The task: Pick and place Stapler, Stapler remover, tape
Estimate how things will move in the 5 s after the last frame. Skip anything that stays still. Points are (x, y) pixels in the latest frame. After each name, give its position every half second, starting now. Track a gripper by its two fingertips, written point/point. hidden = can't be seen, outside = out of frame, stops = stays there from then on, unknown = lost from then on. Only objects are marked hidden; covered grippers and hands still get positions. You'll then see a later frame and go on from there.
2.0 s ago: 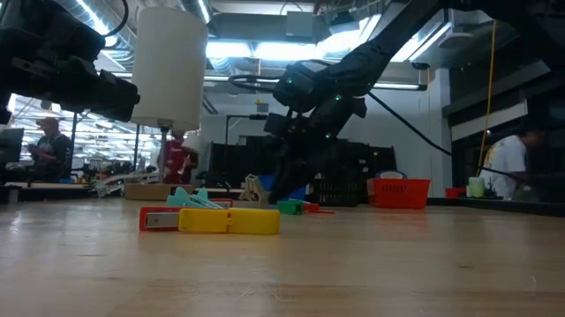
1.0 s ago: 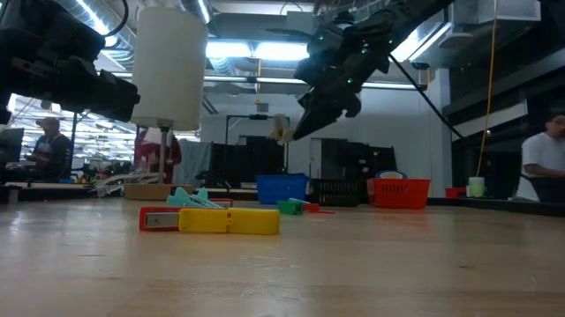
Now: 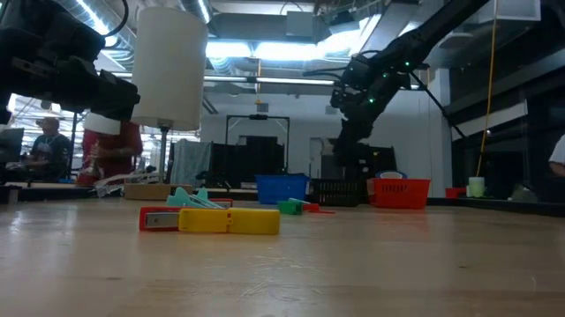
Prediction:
beige staple remover: (328, 147) (334, 171) hidden hidden hidden hidden hidden hidden hidden hidden hidden
right gripper: (336, 153)/(332, 151) (343, 176)/(338, 174) (345, 176)/(337, 173) (345, 171)/(334, 168) (320, 154)/(312, 151) (297, 141)/(289, 137) (288, 142)/(278, 136) (262, 131)/(257, 128) (232, 149)/(225, 142) (212, 197)/(207, 188) (200, 199)/(196, 193)

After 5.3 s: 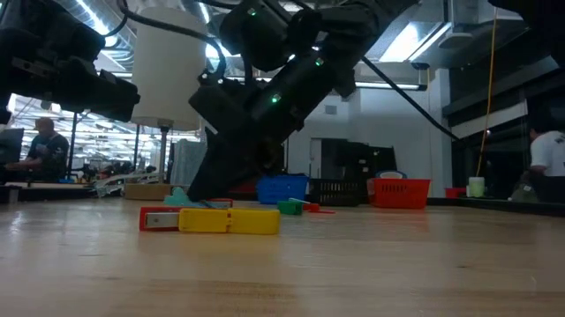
teal staple remover: (192, 203) (208, 196) (206, 116) (246, 102) (304, 122) (332, 154) (336, 171) hidden hidden hidden hidden
right gripper: (193, 200)/(190, 195) (202, 185)/(198, 180) (200, 107)/(195, 104) (239, 92)/(235, 90) (298, 115)/(295, 114) (328, 147)/(323, 145) (336, 166)/(328, 163) (340, 167)/(326, 164) (340, 162)/(326, 158) (327, 155)/(317, 151) (295, 138)/(290, 133)

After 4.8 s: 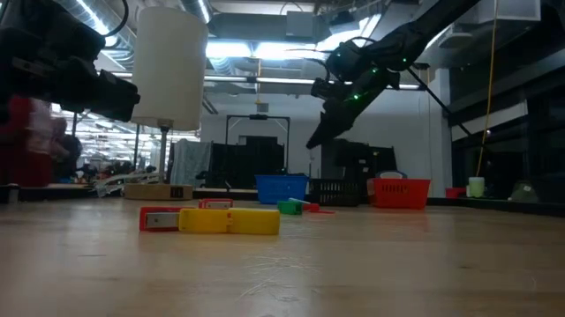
red stapler: (173, 218) (173, 218) (173, 218) (173, 218) (173, 218) (171, 218) (175, 217) (182, 217) (185, 187) (185, 139) (185, 90)
right gripper: (311, 149)/(306, 146) (270, 122)/(267, 114) (230, 95)/(227, 82) (194, 87)/(190, 69) (174, 150)/(164, 134) (164, 192)/(151, 180) (171, 215)/(164, 206) (183, 220)/(179, 213) (184, 189)/(180, 183) (181, 139)/(176, 134) (177, 89)/(171, 85)

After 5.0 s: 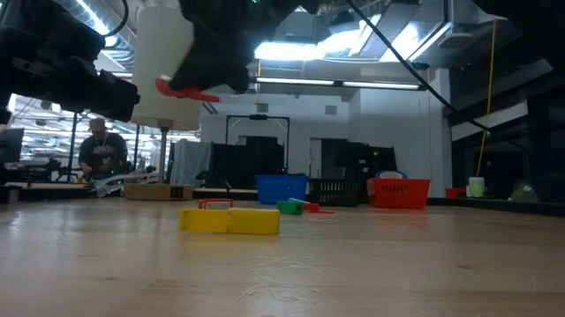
red stapler: (185, 90) (221, 102) (256, 114) (269, 139) (282, 163) (284, 168) (283, 166) hidden hidden hidden hidden
right gripper: (177, 89)/(171, 85) (216, 101)/(211, 98) (254, 114)/(250, 111) (267, 138)/(263, 136) (281, 163)/(276, 161) (283, 168)/(279, 166) (286, 165)/(275, 162) (284, 165)/(272, 161) (280, 165)/(269, 160) (270, 157)/(263, 152) (240, 156)/(233, 151)

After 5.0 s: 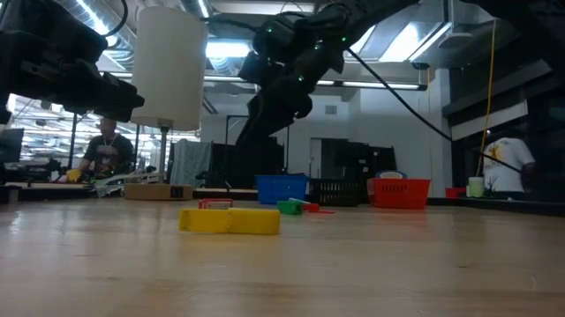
red stapler: (215, 206) (215, 206) (215, 206) (213, 206) (208, 205) (216, 168) (239, 134) hidden hidden hidden hidden
right gripper: (240, 156)/(233, 151) (223, 176)/(216, 170) (215, 188)/(207, 182) (210, 210)/(203, 205) (206, 208)/(202, 203) (215, 170)/(211, 167) (240, 137)/(236, 133) (261, 146)/(256, 142) (281, 165)/(274, 160) (283, 168)/(275, 164) (254, 155)/(247, 150)

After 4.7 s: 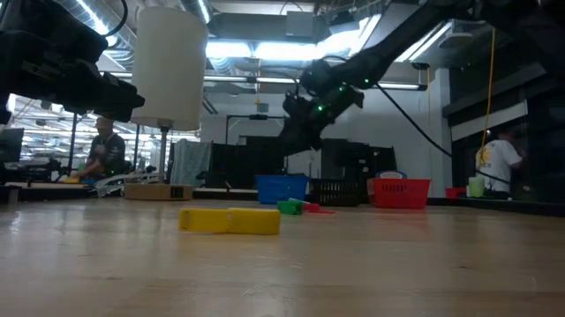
yellow stapler: (230, 221) (230, 221) (230, 221) (230, 221) (230, 221) (230, 220) (215, 195) (185, 136) (196, 101) (229, 112) (260, 137)
right gripper: (273, 160)/(266, 156) (245, 151)/(239, 144) (230, 138)/(228, 122) (225, 171)/(221, 158) (220, 204)/(215, 195) (217, 226)/(217, 215) (198, 204)/(200, 195) (169, 140)/(173, 132) (185, 101)/(189, 96) (222, 114)/(224, 110) (255, 140)/(257, 136)

